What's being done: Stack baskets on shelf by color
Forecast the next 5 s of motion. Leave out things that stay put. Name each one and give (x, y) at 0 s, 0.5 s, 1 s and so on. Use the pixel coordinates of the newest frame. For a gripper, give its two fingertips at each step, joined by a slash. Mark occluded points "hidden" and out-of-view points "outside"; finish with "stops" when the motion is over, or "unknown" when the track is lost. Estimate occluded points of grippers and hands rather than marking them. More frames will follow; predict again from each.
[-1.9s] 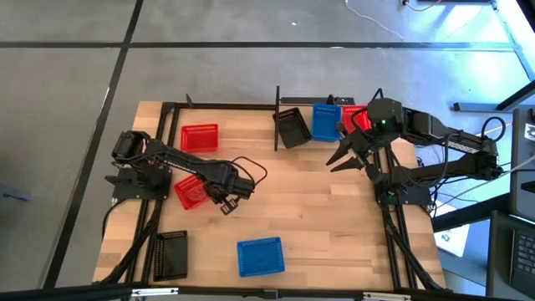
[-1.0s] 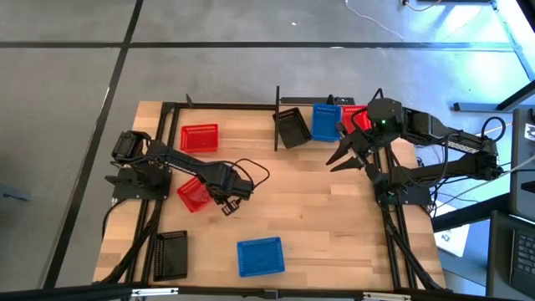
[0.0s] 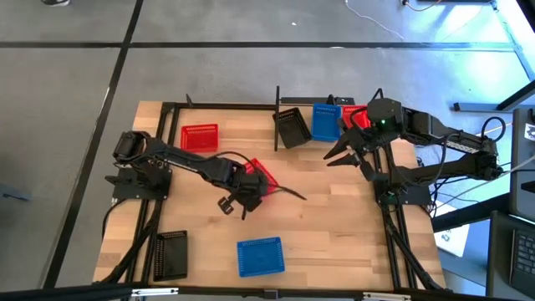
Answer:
red plastic basket: (258, 178) (265, 183) (273, 188) (278, 192) (278, 192) (278, 192) (278, 192) (271, 193) stops
robot's left gripper: (252, 198)/(251, 198) (259, 204)/(259, 204) (268, 208)/(267, 208) (271, 206)/(268, 208) (263, 191)/(261, 194) (244, 164)/(244, 167) stops
robot's right gripper: (327, 165)/(324, 159) (327, 165)/(324, 159) (327, 165)/(324, 159) (327, 165)/(324, 159) (326, 162)/(325, 156) (309, 167)/(311, 164) (298, 183)/(302, 181) (292, 190)/(295, 188) (285, 192)/(288, 190) (281, 187)/(285, 186) (280, 184)/(285, 183)

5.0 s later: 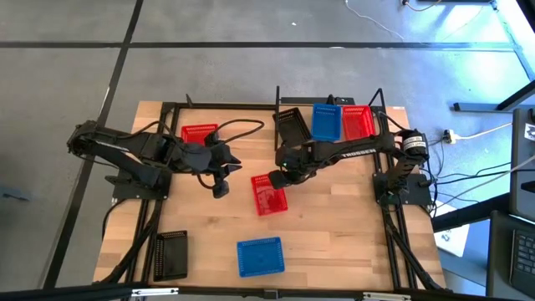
red plastic basket: (269, 194) (270, 194) (279, 191) (316, 160) (359, 129) (366, 115) (367, 115) (366, 116) (365, 117) (364, 118) (361, 121)
robot's left gripper: (242, 163)/(242, 166) (242, 163)/(242, 166) (242, 163)/(242, 166) (242, 163)/(242, 166) (246, 158)/(247, 162) (251, 147)/(251, 150) stops
robot's right gripper: (280, 184)/(285, 183) (277, 193)/(280, 191) (284, 184)/(284, 184) (327, 153)/(327, 153) (371, 125)/(371, 125) (378, 112)/(378, 112) (380, 112)/(380, 112) (379, 111)/(379, 111) (378, 115)/(378, 115) stops

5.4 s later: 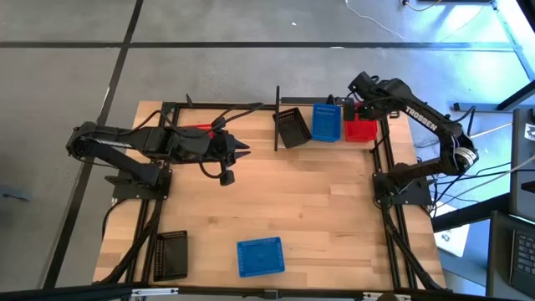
robot's right gripper: (364, 117)/(368, 117) (367, 108)/(367, 108) (374, 107)/(374, 107) (372, 110)/(372, 110) (360, 113)/(360, 113) (349, 123)/(349, 123) (356, 118)/(356, 118) (366, 106)/(366, 106) (370, 114)/(370, 114) (370, 111)/(370, 111) (365, 116)/(365, 116)

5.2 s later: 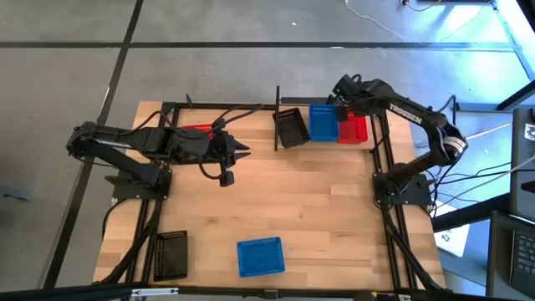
black plastic basket: (171, 255) (171, 255) (171, 255) (171, 255) (171, 255) (171, 255) (171, 255) (171, 255) (189, 235) (220, 205) (256, 187)
robot's left gripper: (250, 148)/(251, 152) (229, 149)/(231, 151) (208, 198)/(211, 199) (197, 229)/(200, 229) (187, 250)/(191, 250) (185, 253)/(189, 253) (184, 253)/(187, 253) (182, 253)/(185, 253) (192, 247)/(193, 247) (219, 216)/(219, 216) (250, 192)/(250, 192)
robot's right gripper: (362, 110)/(362, 110) (339, 120)/(339, 120) (331, 153)/(331, 153) (330, 160)/(330, 160) (330, 161)/(330, 161) (334, 172)/(334, 172) (333, 172)/(333, 172) stops

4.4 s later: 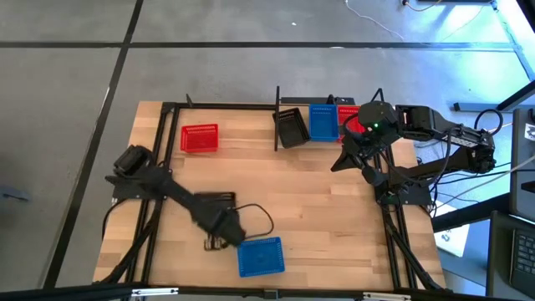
black plastic basket: (213, 208) (249, 190) (266, 182) (270, 180) (274, 178) (277, 180) (276, 186) (271, 195) (271, 190) stops
robot's left gripper: (214, 223)/(214, 223) (245, 194)/(245, 194) (256, 190)/(256, 190) (264, 189)/(263, 191) (267, 187)/(266, 188) (269, 190)/(268, 191) (272, 200)/(270, 202) (269, 197)/(268, 199) (267, 196)/(267, 198) (256, 168)/(256, 171) (247, 166)/(247, 169)
robot's right gripper: (332, 171)/(332, 171) (330, 169)/(330, 169) (329, 169)/(329, 169) (329, 169)/(329, 169) (329, 169)/(329, 169) (329, 169)/(329, 169) (329, 169)/(329, 169) (329, 168)/(329, 168) (328, 165)/(328, 165) (315, 167)/(314, 163) (290, 178)/(289, 172)

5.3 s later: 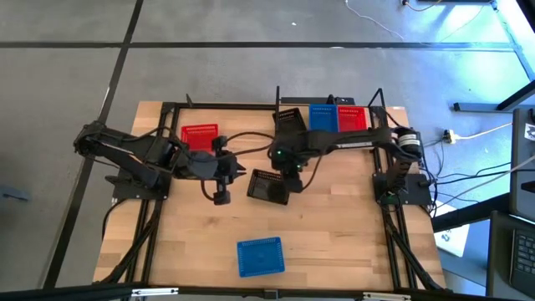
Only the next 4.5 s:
black plastic basket: (269, 187) (269, 187) (270, 187) (279, 175) (297, 136) (299, 124) (299, 117) (296, 118) (293, 122) (292, 127)
robot's left gripper: (247, 170)/(247, 172) (247, 170)/(247, 172) (247, 170)/(247, 172) (245, 166)/(245, 169) (244, 160)/(244, 162) stops
robot's right gripper: (283, 181)/(282, 174) (281, 180)/(281, 173) (282, 178)/(282, 177) (292, 168)/(292, 168) (317, 129)/(317, 129) (329, 119)/(329, 119) (315, 120)/(316, 119) (311, 120)/(311, 120) (306, 118)/(308, 117) (298, 129)/(300, 128)

